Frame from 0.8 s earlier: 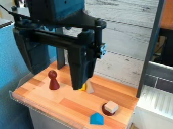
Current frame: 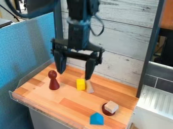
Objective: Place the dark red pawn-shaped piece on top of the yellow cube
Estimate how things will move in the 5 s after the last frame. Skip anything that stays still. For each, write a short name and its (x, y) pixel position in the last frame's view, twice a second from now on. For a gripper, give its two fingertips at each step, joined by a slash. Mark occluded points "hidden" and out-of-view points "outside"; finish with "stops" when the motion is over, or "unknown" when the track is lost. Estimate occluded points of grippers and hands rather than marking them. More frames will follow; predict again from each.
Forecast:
dark red pawn-shaped piece: (54, 81) (54, 81) (54, 81) (54, 81) (55, 80) (58, 80) (63, 79) (71, 76) (79, 73) (80, 74) (81, 75)
black robot gripper: (61, 74)/(87, 79) (51, 76)/(73, 78) (40, 80)/(61, 81) (42, 80)/(61, 80) (45, 79)/(61, 79) (50, 78)/(63, 77) (56, 75)/(67, 75) (64, 72)/(75, 72) (72, 69)/(84, 69) (73, 70)/(85, 70) (74, 71)/(87, 72)

